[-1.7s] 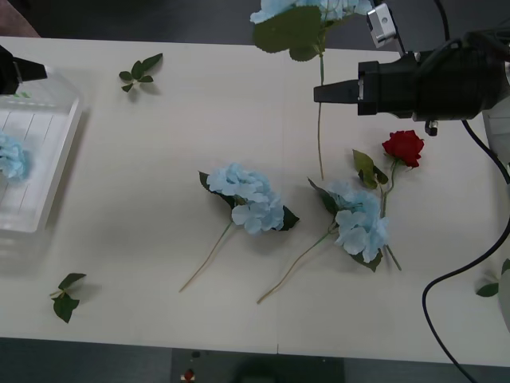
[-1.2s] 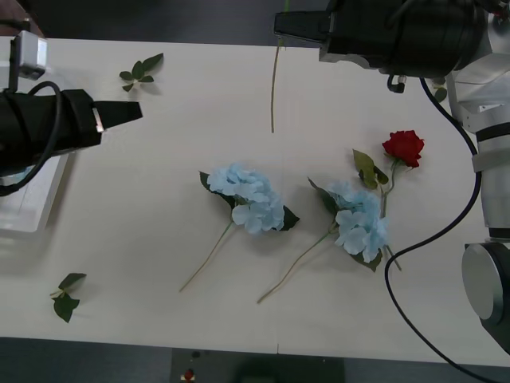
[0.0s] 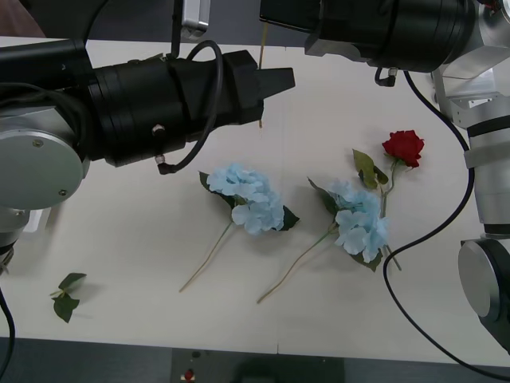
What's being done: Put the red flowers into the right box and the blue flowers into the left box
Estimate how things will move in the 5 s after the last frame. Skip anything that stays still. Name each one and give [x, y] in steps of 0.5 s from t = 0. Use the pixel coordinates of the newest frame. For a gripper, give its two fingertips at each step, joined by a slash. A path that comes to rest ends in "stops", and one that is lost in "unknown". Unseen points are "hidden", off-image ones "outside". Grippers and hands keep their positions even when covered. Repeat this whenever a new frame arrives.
blue hydrangea flower: [262, 69] [181, 59] [100, 49] [35, 41] hidden hidden [18, 114] stops
robot's left gripper: [289, 76]/[276, 79] [269, 74]/[269, 74] [196, 49]/[196, 49] [28, 70]/[27, 70] outside outside outside [42, 104]/outside [169, 184]/[128, 168] [211, 211]/[175, 188] [236, 229]/[202, 205]
robot's right gripper: [259, 4]/[259, 4] [259, 3]/[259, 4] outside/[259, 15] [271, 1]/[270, 28] [329, 71]/[347, 86] [365, 113]/[398, 128] [392, 144]/[430, 165] [407, 166]/[448, 185] [392, 177]/[433, 191] [382, 180]/[421, 194] [380, 183]/[420, 194]

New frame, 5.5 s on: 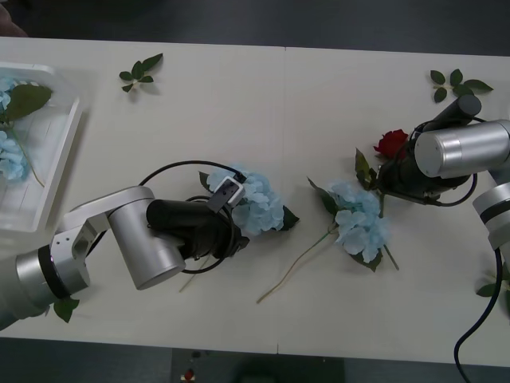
blue hydrangea flower: [244, 211] [244, 211] [244, 211] [246, 213] [114, 113] hidden hidden hidden hidden hidden hidden
red rose: [385, 176] [389, 177] [392, 173] [394, 172] [394, 172] [394, 172] [394, 172] [393, 172] [393, 172] [393, 172] [397, 175]
robot's left gripper: [246, 239]/[214, 214] [254, 235]/[222, 211] [245, 236]/[228, 223] [233, 226]/[233, 226] [111, 140]/[110, 140] outside outside outside [129, 142]/[82, 135] [211, 195]/[170, 179] [278, 232]/[239, 206]
robot's right gripper: [374, 186]/[411, 197] [391, 191]/[393, 192] [399, 189]/[399, 189] [435, 155]/[436, 155] [436, 148]/[459, 159] [425, 143]/[469, 162] [401, 159]/[442, 172] [394, 171]/[435, 179] [391, 174]/[432, 181] [386, 174]/[426, 182] [391, 179]/[416, 183]

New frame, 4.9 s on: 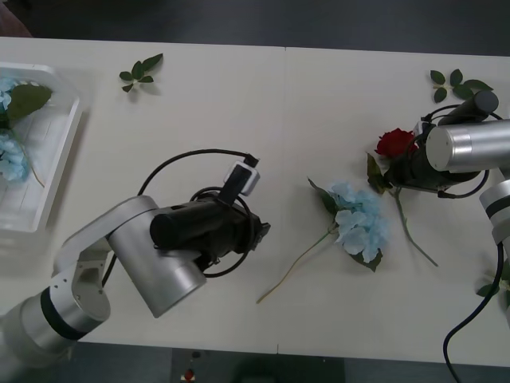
blue hydrangea flower: [344, 230] [344, 230] [344, 230] [344, 230] [344, 230] [344, 227] [285, 187] [195, 134] hidden hidden hidden
red rose: [395, 174] [402, 177] [420, 165] [449, 147] hidden hidden hidden hidden hidden hidden hidden
robot's left gripper: [265, 226]/[225, 202] [309, 251]/[271, 222] [326, 254]/[292, 225] [334, 261]/[302, 230] [338, 260]/[311, 234] [323, 245]/[322, 244] [284, 203]/[284, 203] [70, 129]/[70, 129] outside outside outside
robot's right gripper: [388, 178]/[419, 183] [403, 181]/[403, 181] [408, 178]/[409, 178] outside outside outside outside outside outside [501, 117]/outside [444, 123]/[453, 95]

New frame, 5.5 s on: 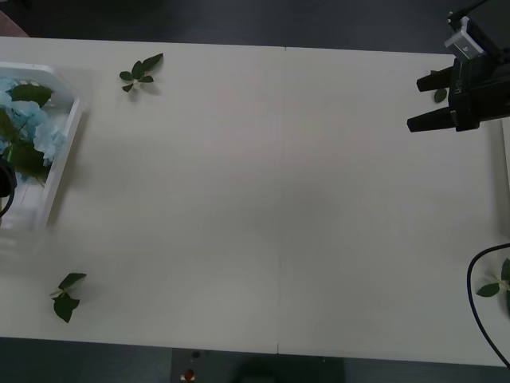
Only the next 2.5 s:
robot's left gripper: [7, 170]/outside outside [76, 142]/[28, 140] [164, 166]/[130, 152] [203, 175]/[180, 148] [211, 183]/[191, 155]
robot's right gripper: [410, 122]/[419, 87] [397, 126]/[400, 82] [392, 172]/[389, 121] [423, 169]/[417, 116] [428, 168]/[422, 115] [428, 168]/[422, 115]

